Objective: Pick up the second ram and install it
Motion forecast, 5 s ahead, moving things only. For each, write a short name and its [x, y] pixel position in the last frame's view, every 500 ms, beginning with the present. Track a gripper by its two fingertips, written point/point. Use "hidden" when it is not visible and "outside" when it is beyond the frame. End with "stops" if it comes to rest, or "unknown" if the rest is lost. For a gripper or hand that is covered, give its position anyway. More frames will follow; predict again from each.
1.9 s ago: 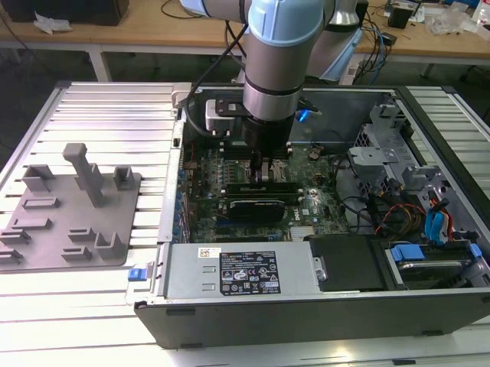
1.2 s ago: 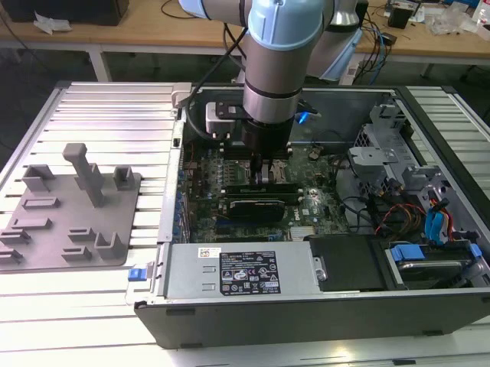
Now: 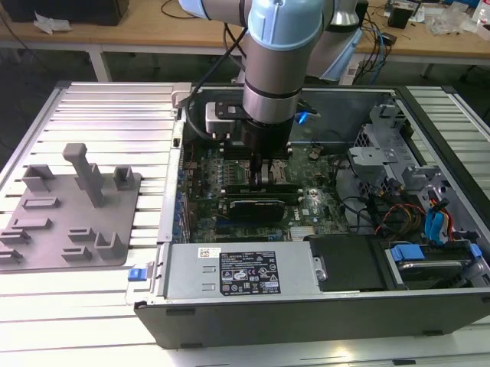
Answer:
gripper: [252, 195]/[253, 198] [253, 187]/[254, 190] [254, 186]/[255, 189] [264, 186]/[265, 189] [266, 187]/[266, 187] [267, 187]/[267, 187] [268, 187]/[268, 187] [269, 187]/[269, 187] [270, 187]/[270, 187] [273, 187]/[273, 187] [281, 187]/[281, 187]

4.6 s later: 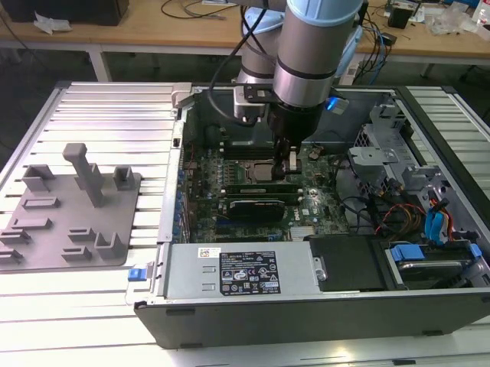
gripper: [275, 187]/[275, 187] [283, 187]/[283, 187] [290, 188]/[290, 188] [292, 190]/[292, 190] [291, 191]/[291, 191] [290, 191]/[290, 191] [290, 192]/[290, 192] [290, 191]/[290, 191] [292, 186]/[292, 186] [290, 186]/[290, 186] [275, 186]/[275, 186]

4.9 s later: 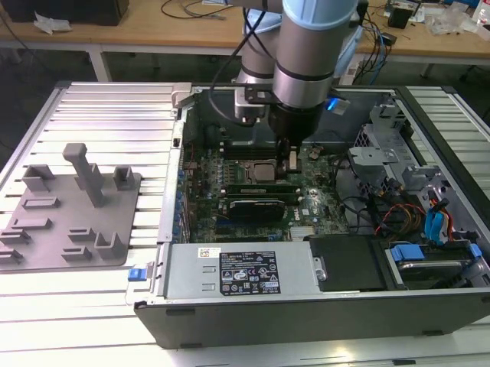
gripper: [277, 186]/[277, 186] [267, 186]/[267, 186] [256, 187]/[256, 187] [249, 188]/[249, 188] [247, 190]/[247, 190] [247, 191]/[247, 191] [247, 193]/[247, 193] [247, 194]/[247, 194] [248, 190]/[248, 190] [248, 183]/[248, 183] [257, 182]/[257, 182]

